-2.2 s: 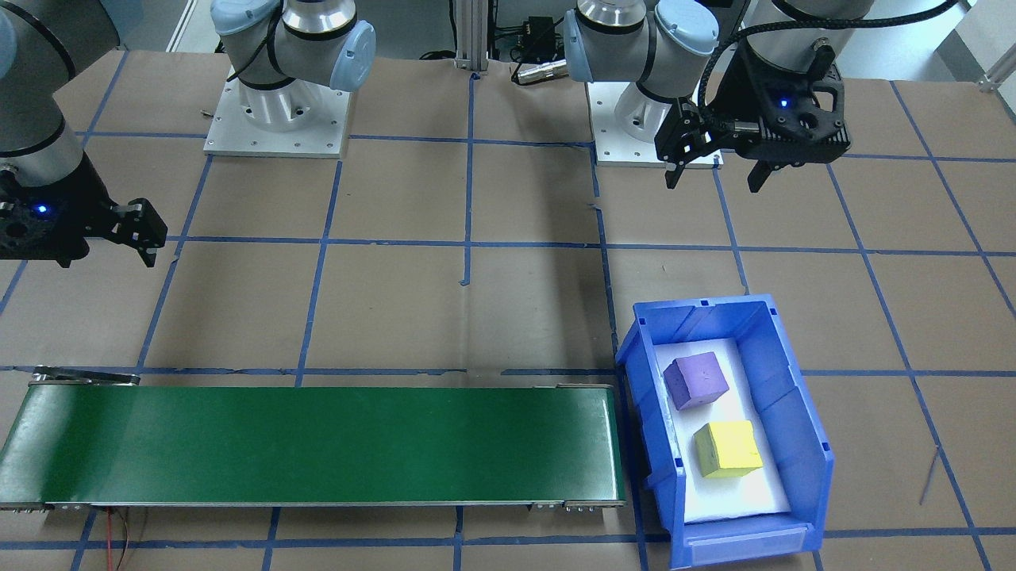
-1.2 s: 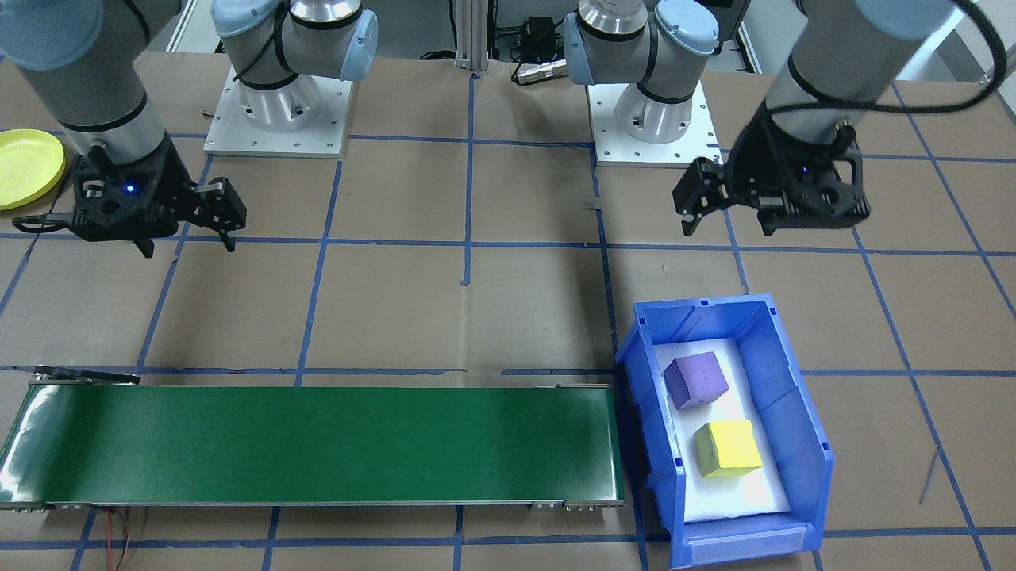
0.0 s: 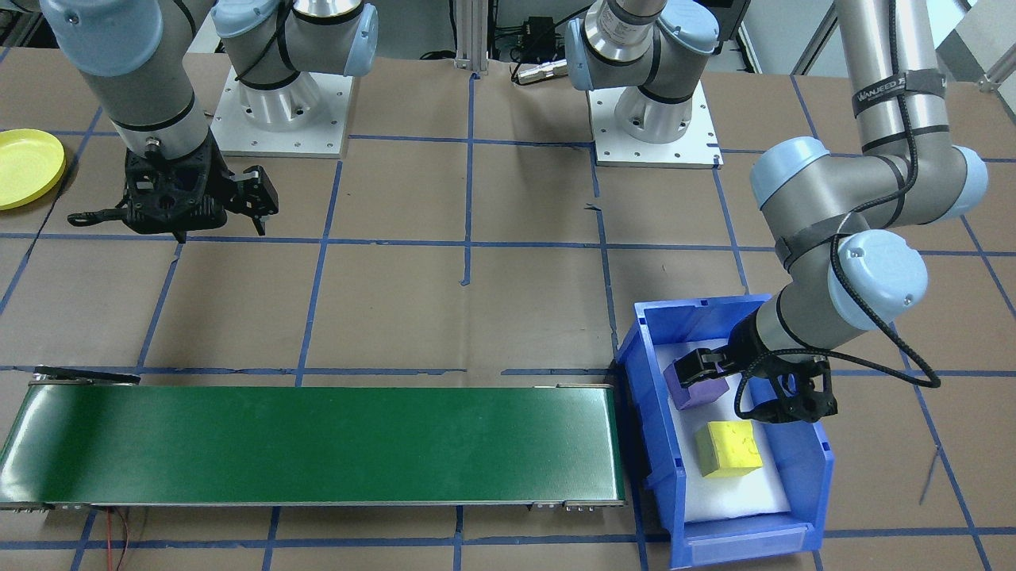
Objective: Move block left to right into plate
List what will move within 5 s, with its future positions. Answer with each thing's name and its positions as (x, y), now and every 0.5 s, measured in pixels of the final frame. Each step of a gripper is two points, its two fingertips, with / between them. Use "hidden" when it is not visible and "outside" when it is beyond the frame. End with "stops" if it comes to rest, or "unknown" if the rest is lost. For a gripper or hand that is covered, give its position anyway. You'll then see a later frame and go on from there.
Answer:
purple block: (695, 381) (695, 381) (685, 375) (670, 366) (638, 384) (600, 414) (565, 437) (539, 438) (513, 439) (489, 439) (464, 439)
right gripper: (683, 385)/(746, 395) (678, 385)/(733, 393) (667, 376)/(720, 383) (652, 361)/(707, 370) (618, 378)/(675, 388) (576, 408)/(634, 418) (561, 431)/(622, 440) (633, 428)/(702, 438) (685, 430)/(758, 439) (692, 440)/(760, 449) (699, 450)/(762, 458)

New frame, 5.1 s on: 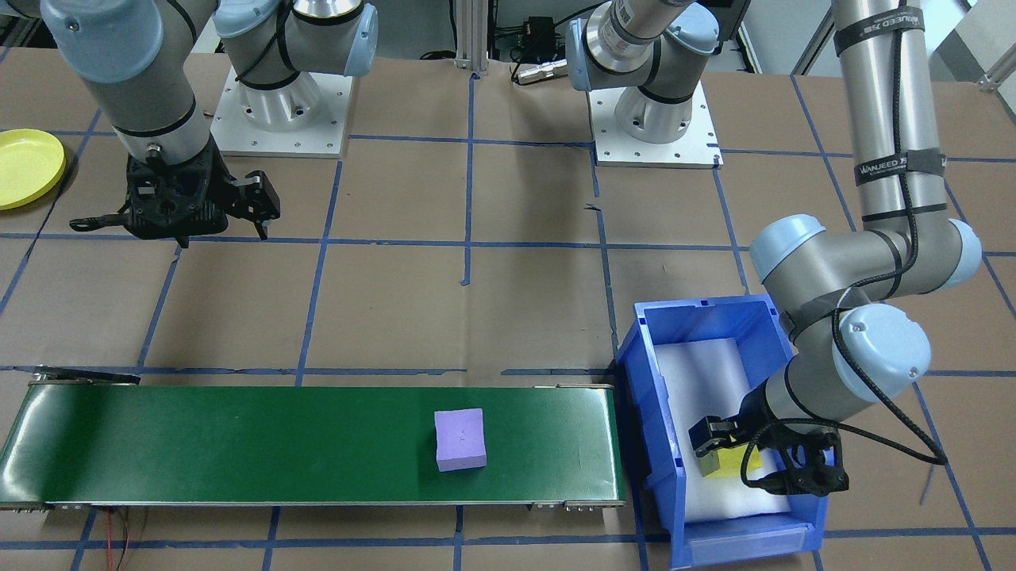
purple block: (460, 439) (438, 439) (415, 439) (389, 439) (359, 439) (338, 439) (315, 439) (290, 440) (261, 442) (232, 444) (214, 446)
yellow block: (727, 449) (736, 432) (745, 415) (699, 416) (605, 433) (586, 436) (569, 435) (545, 435) (516, 435) (486, 436) (459, 436)
left gripper: (264, 239)/(184, 247) (264, 239)/(184, 247) (264, 239)/(184, 247) (254, 260)/(174, 271) (237, 300)/(155, 315) (248, 354)/(169, 373) (260, 397)/(188, 413) (263, 422)/(197, 436) (256, 426)/(191, 442) (248, 430)/(185, 448) (243, 433)/(181, 452)
right gripper: (700, 452)/(762, 460) (714, 432)/(773, 441) (727, 412)/(784, 421) (680, 412)/(736, 421) (578, 428)/(636, 437) (558, 431)/(616, 442) (564, 392)/(629, 404) (584, 338)/(656, 349) (618, 281)/(694, 288) (652, 225)/(732, 227) (675, 191)/(757, 191)

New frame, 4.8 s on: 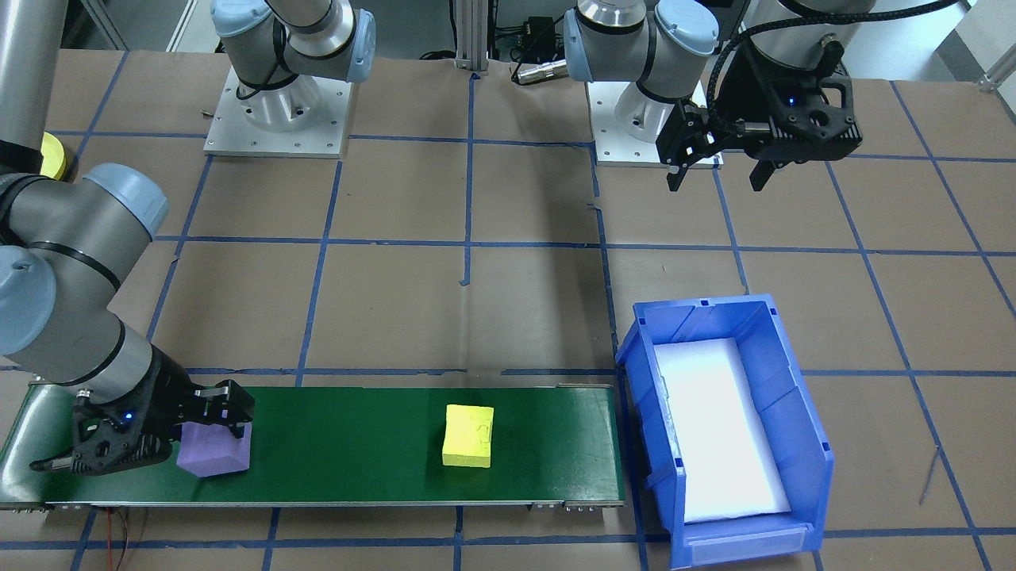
yellow block: (468, 436) (445, 436) (421, 436) (397, 436) (366, 436) (335, 436) (309, 436) (284, 436) (257, 437) (231, 438) (172, 425)
left gripper: (243, 433)/(181, 452) outside outside outside outside outside outside (105, 364)/(28, 387) (168, 392)/(95, 412) (231, 420)/(162, 437) (202, 415)/(136, 432)

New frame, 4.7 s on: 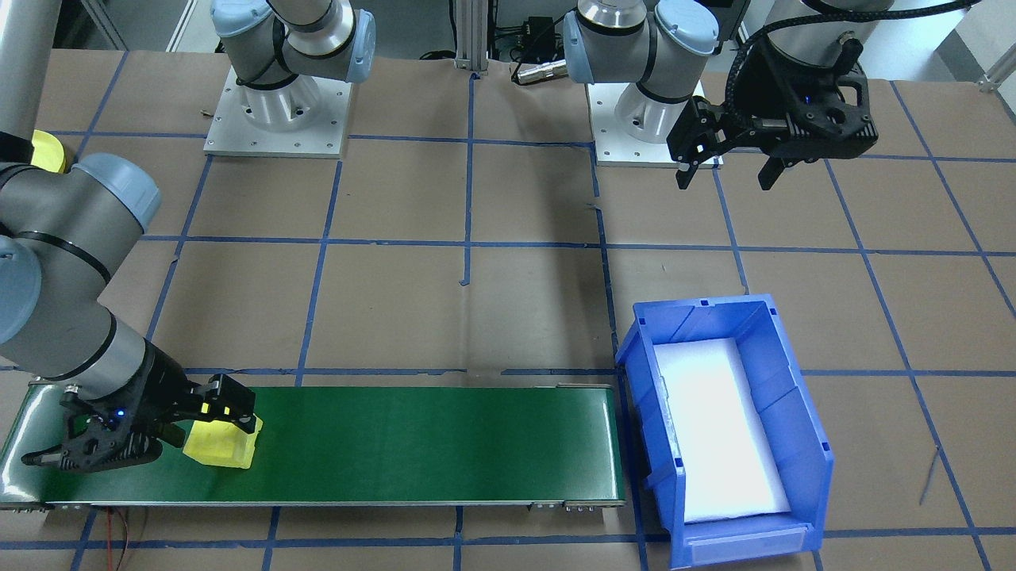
yellow block: (222, 438) (146, 418) (71, 398) hidden hidden hidden hidden (0, 181) hidden hidden hidden
left gripper: (252, 430)/(184, 446) (177, 407)/(111, 426) (101, 385)/(39, 406) outside outside outside outside outside outside (130, 292)/(24, 314) (218, 264)/(118, 285)

